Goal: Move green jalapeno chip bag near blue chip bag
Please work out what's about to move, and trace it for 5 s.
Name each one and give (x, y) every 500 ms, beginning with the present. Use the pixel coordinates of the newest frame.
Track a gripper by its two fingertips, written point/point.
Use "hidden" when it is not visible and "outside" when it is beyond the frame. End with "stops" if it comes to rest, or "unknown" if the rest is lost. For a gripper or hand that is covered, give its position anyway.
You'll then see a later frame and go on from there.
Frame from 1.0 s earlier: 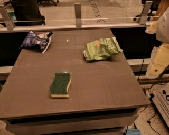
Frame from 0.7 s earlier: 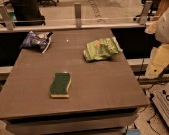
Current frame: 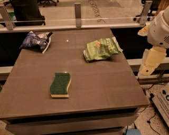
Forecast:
green jalapeno chip bag: (102, 49) (102, 49) (102, 49) (102, 49) (102, 49) (101, 49) (100, 50) (96, 42) (94, 40) (91, 39) (82, 37)
robot gripper: (142, 76)/(139, 33) (134, 73)/(132, 32) (125, 70)/(123, 32) (115, 65)/(114, 31) (109, 62)/(108, 33) (105, 59)/(104, 36) (102, 51)/(102, 40) (98, 42)/(98, 33) (96, 39)/(97, 30) (93, 38)/(94, 30) (85, 36)/(86, 28)

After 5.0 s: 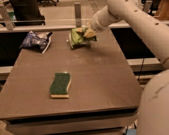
green jalapeno chip bag: (82, 37) (73, 35) (65, 33) (60, 34) (58, 35) (57, 37) (57, 39) (58, 38) (59, 37) stops
blue chip bag: (37, 42) (37, 42) (37, 42) (32, 42) (30, 43) (29, 43) stops
robot gripper: (85, 36)/(86, 28) (76, 35)/(77, 27) (68, 33)/(69, 25) (63, 34)/(65, 26) (61, 35)/(63, 27) (61, 37)/(62, 29) (60, 39)/(62, 31) (61, 44)/(62, 29) (62, 49)/(63, 28) (66, 49)/(68, 23) (73, 44)/(76, 17)

